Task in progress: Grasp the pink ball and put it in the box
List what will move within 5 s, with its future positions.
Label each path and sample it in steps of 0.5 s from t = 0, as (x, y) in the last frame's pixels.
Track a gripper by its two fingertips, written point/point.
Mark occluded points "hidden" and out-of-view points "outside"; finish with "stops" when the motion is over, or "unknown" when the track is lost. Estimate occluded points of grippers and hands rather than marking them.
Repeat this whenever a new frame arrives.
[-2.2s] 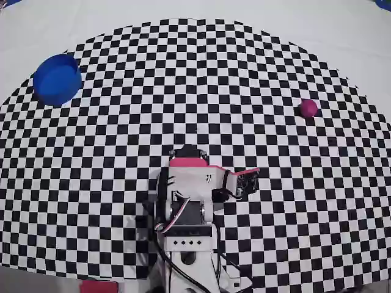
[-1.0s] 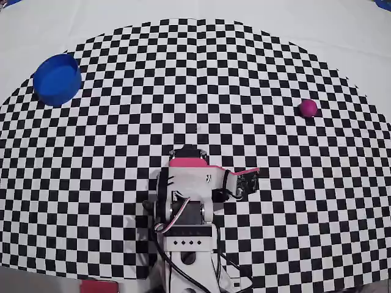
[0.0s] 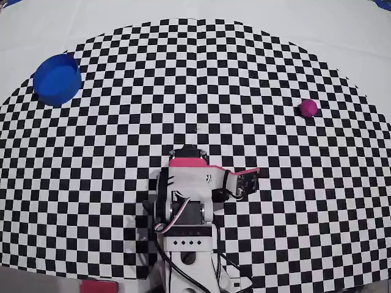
gripper: (192, 132)/(192, 132) (192, 132)/(192, 132) (192, 132)/(192, 132) (192, 132)/(192, 132) (192, 132)/(192, 132) (192, 122)/(192, 117) (201, 99)/(180, 86) (204, 82)/(175, 82) (207, 76)/(178, 77) (216, 76)/(186, 75) (243, 78)/(214, 74)

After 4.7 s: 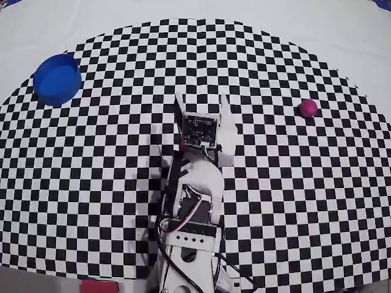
gripper: (226, 76)/(196, 74) (256, 81)/(227, 75) (287, 95)/(259, 84) (308, 110)/(282, 95) (316, 118)/(291, 102) (313, 124)/(289, 109) (306, 127)/(283, 114) (309, 123)/(287, 110) (312, 118)/(290, 105) (320, 114)/(299, 101) (324, 110)/(303, 97)

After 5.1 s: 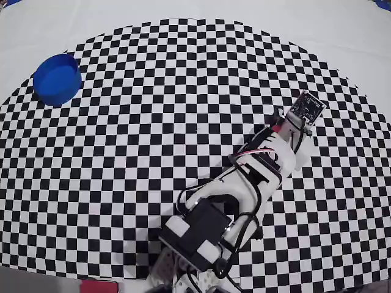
gripper: (325, 109)/(304, 96) (327, 107)/(307, 94) (330, 103)/(311, 91) (331, 102)/(312, 89) (334, 102)/(315, 89) (337, 102)/(317, 88) (339, 100)/(319, 87) (341, 97)/(322, 84) (338, 96)/(320, 84) stops

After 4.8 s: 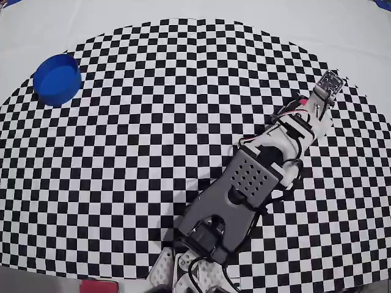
gripper: (339, 94)/(320, 81) (339, 94)/(321, 82) (339, 94)/(321, 82) (339, 94)/(321, 82) (339, 93)/(321, 81) (340, 93)/(332, 88) (339, 95)/(331, 90) (342, 92)/(335, 87) (346, 85)/(338, 80) (351, 77)/(342, 71) (343, 70)/(334, 64)

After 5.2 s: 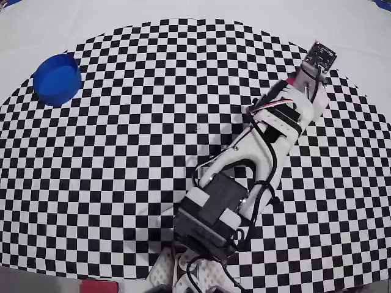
gripper: (331, 61)/(322, 55) (302, 47)/(291, 43) (267, 43)/(256, 41) (205, 34)/(194, 34) (154, 37)/(142, 40) (111, 49)/(101, 54) (91, 57)/(81, 63) (76, 61)/(67, 67) (75, 62)/(66, 68) (72, 58)/(63, 65) (66, 59)/(58, 65)

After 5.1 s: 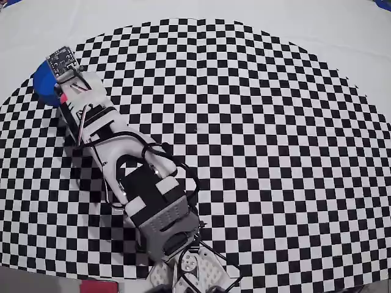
gripper: (66, 58)/(58, 64) (64, 53)/(56, 59) (63, 51)/(55, 57) (61, 48)/(53, 54) (59, 45)/(52, 50) stops

